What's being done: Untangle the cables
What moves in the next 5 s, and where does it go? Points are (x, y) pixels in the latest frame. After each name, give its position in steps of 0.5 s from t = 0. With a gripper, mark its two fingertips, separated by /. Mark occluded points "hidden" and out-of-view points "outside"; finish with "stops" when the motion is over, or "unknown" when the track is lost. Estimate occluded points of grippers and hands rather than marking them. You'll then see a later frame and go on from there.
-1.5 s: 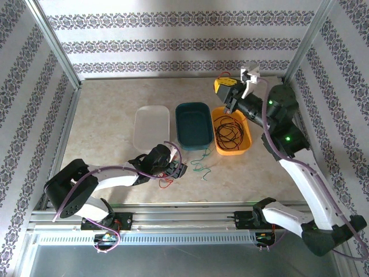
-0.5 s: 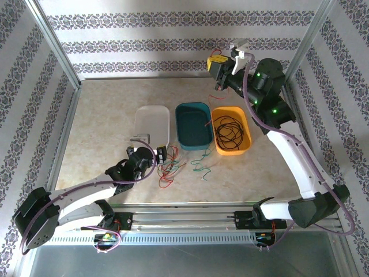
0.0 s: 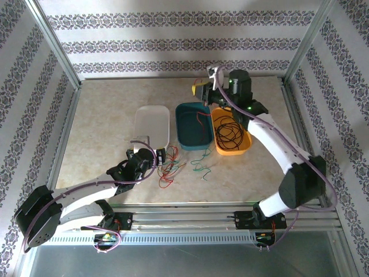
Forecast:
red cable: (198, 114) (194, 117) (190, 121) (189, 123) stops
red cable: (168, 166) (168, 166) (168, 166) (168, 166) (168, 166) (168, 165) (172, 160) (180, 149) (196, 132) (198, 124) (200, 114)
red cable: (170, 172) (170, 172) (170, 172) (170, 172) (170, 172) (169, 172) (171, 172) (173, 168) (183, 168) (185, 169) (187, 170)
green cable: (170, 168) (170, 168) (170, 168) (170, 168) (170, 168) (169, 166) (174, 166) (175, 163) (179, 161) stops
green cable: (172, 163) (172, 163) (172, 163) (172, 163) (172, 163) (171, 161) (180, 160) (183, 158) (188, 156) (190, 157) (191, 158)
robot's left gripper: (140, 149)/(160, 149) (141, 150)/(161, 150) (141, 150)/(161, 150) (129, 149)/(150, 145) (111, 159)/(130, 148) (119, 156)/(139, 149) (151, 152)/(169, 156) (158, 155)/(174, 160) (160, 158)/(175, 163) (166, 163)/(181, 172) (165, 161)/(180, 170)
robot's right gripper: (193, 88)/(193, 88) (185, 117)/(185, 117) (189, 125)/(192, 125) (177, 136)/(184, 133) (160, 165)/(165, 160) (162, 161)/(162, 161) (181, 136)/(181, 136) (190, 119)/(190, 119) (211, 84)/(211, 84) (211, 73)/(211, 73) (218, 45)/(218, 45)

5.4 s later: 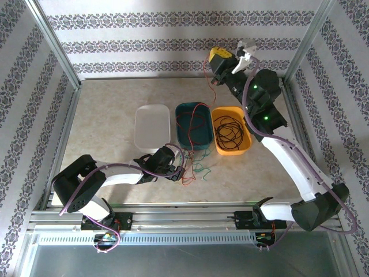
red cable: (199, 112) (189, 119) (186, 120) (191, 128) (193, 125) (197, 120) (197, 121) (190, 128) stops
robot's left gripper: (165, 161)/(180, 170) (166, 161)/(181, 170) (167, 160)/(182, 169) (167, 160)/(182, 169) (167, 160)/(182, 169) (167, 160)/(182, 169) (163, 157)/(180, 166) (160, 156)/(178, 165) (158, 153)/(177, 160) (165, 153)/(181, 162) (170, 156)/(186, 167)
robot's right gripper: (212, 51)/(212, 51) (193, 73)/(193, 73) (192, 71)/(192, 71) (202, 99)/(202, 99) (213, 82)/(213, 82) (222, 69)/(222, 69) (205, 82)/(205, 82) (190, 113)/(199, 117) (188, 126)/(197, 126) (190, 154)/(196, 152) (191, 154)/(192, 154)

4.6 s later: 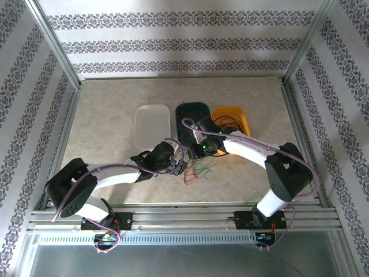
red cable: (189, 167) (190, 167) (191, 168) (191, 168) (191, 168) (191, 168) (191, 168) (190, 168) (191, 156) (193, 133) (192, 125)
green cable: (193, 161) (193, 161) (193, 161) (193, 161) (193, 161) (193, 161) (193, 161) (193, 161) (195, 159) (198, 156) (198, 156)
white tray: (152, 128) (152, 128) (152, 128) (152, 128) (152, 128) (153, 127) (153, 126) (151, 126) (151, 127) (146, 125) (141, 123)
robot's left gripper: (166, 153)/(183, 163) (171, 157)/(186, 167) (170, 159)/(185, 170) (158, 145)/(177, 152) (151, 146)/(171, 150) (154, 148)/(174, 153) (157, 146)/(176, 151) (159, 145)/(178, 150) (163, 152)/(181, 159) (163, 151)/(180, 159) (156, 132)/(176, 139)
robot's right gripper: (191, 155)/(197, 153) (190, 154)/(190, 154) (190, 140)/(190, 140) (197, 125)/(197, 125) (190, 131)/(200, 130) (198, 147)/(208, 144) (190, 181)/(198, 174) (193, 178)/(195, 176) (195, 153)/(195, 153) (202, 130)/(202, 130) (198, 119)/(198, 119)

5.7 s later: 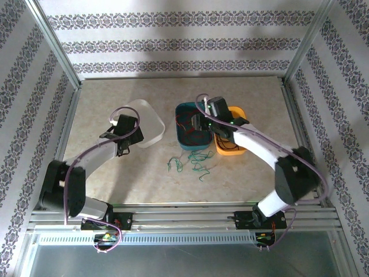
green cable: (200, 166) (200, 166) (200, 166) (200, 166) (200, 169) (200, 173) (200, 175) (196, 167) (190, 150) (172, 125) (157, 118)
white tray: (142, 123) (148, 119) (157, 119) stops
robot's left gripper: (118, 140)/(136, 133) (134, 130)/(149, 130) (137, 124)/(155, 130) (138, 123)/(159, 126) (149, 130)/(169, 135) (165, 138)/(182, 147) (177, 149)/(191, 159) (168, 147)/(185, 156) (157, 136)/(177, 141) (116, 142)/(137, 133) (126, 144)/(147, 140)
robot's right gripper: (195, 120)/(205, 119) (210, 125)/(221, 124) (194, 161)/(203, 158) (199, 174)/(208, 170) (203, 178)/(212, 174) (210, 176)/(210, 176) (206, 163)/(208, 163) (201, 176)/(210, 173) (205, 169)/(205, 169) (184, 123)/(184, 123) (165, 117)/(173, 117)

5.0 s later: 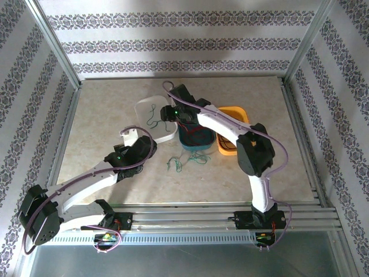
green cable: (175, 164) (175, 164) (175, 164) (178, 159) (180, 153) (182, 148) (182, 143) (182, 138) (186, 129) (164, 108) (154, 109)
robot's left gripper: (124, 145)/(146, 140) (131, 144)/(152, 141) (129, 148)/(150, 143) (141, 146)/(161, 144) (165, 148)/(176, 148) (166, 142)/(176, 142) (173, 144)/(178, 144) (171, 140)/(171, 140) (164, 137)/(167, 137) (108, 140)/(126, 127) (108, 143)/(128, 133)
robot's right gripper: (164, 115)/(171, 115) (175, 164)/(182, 160) (175, 166)/(179, 163) (182, 160)/(182, 160) (182, 154)/(182, 154) (185, 149)/(185, 149) (184, 147)/(184, 147) (189, 141)/(189, 141) (200, 129)/(200, 129) (176, 107)/(176, 107) (166, 119)/(175, 117)

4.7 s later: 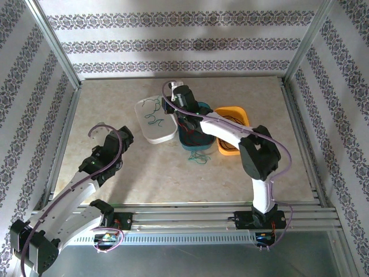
green cable: (153, 103) (155, 115) stops
green cable: (198, 158) (198, 158) (198, 158) (198, 158) (195, 159) (195, 136) (192, 142) (192, 143) (191, 143) (188, 141) (185, 139)
robot's left gripper: (104, 143)/(122, 130) (119, 139)/(139, 131) (138, 141)/(158, 137) (138, 141)/(158, 137) (147, 140)/(166, 138) (166, 134)/(181, 137) (180, 133)/(185, 134) (184, 131)/(187, 132) (180, 133)/(185, 134) (183, 131)/(186, 132) (182, 127)/(182, 127)
robot's right gripper: (164, 100)/(167, 99) (176, 121)/(185, 119) (195, 161)/(204, 158) (195, 165)/(203, 161) (193, 163)/(193, 163) (194, 138)/(194, 138) (187, 145)/(187, 145) (187, 145)/(187, 145) (186, 144)/(186, 144) (184, 143)/(184, 143) (194, 137)/(198, 136)

